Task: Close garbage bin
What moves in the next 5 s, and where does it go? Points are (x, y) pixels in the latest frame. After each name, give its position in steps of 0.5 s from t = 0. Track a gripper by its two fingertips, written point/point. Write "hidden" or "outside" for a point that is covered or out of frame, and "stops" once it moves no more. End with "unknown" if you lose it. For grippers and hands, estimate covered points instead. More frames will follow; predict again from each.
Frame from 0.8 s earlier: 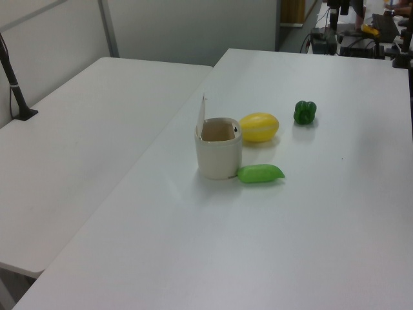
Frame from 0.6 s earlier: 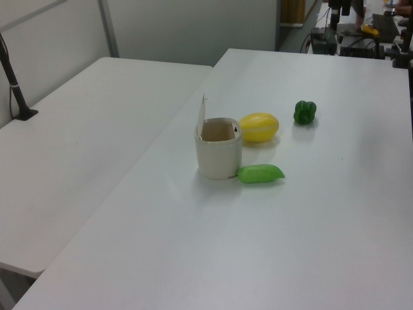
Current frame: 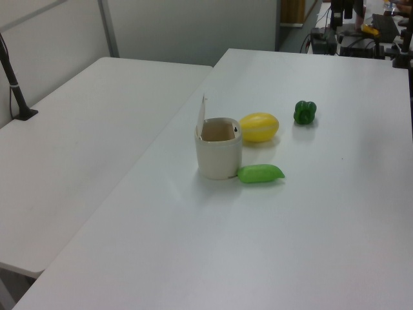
gripper: (349, 19)/(339, 26) (348, 22)/(338, 29) (346, 23)/(336, 30) (334, 26)/(330, 32) (324, 31)/(324, 31) (306, 34)/(306, 34) (284, 51)/(284, 51) (257, 74)/(257, 74) (220, 70)/(220, 70) (200, 79)/(200, 80) (197, 90)/(197, 91)

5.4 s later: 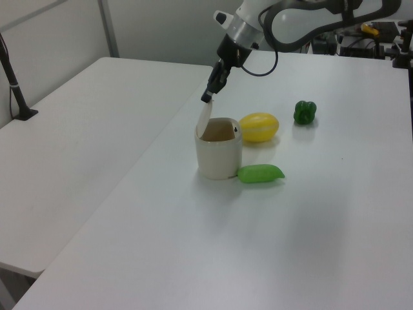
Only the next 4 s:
white garbage bin lid: (205, 118) (209, 119) (215, 124) (217, 129) stops
gripper: (203, 100)/(203, 100) (212, 105)/(212, 105) (223, 112)/(223, 112) (227, 125)/(227, 125) (228, 127)/(228, 127) (227, 118)/(226, 118) (266, 77)/(266, 78) (296, 53)/(290, 59) (308, 46)/(299, 56)

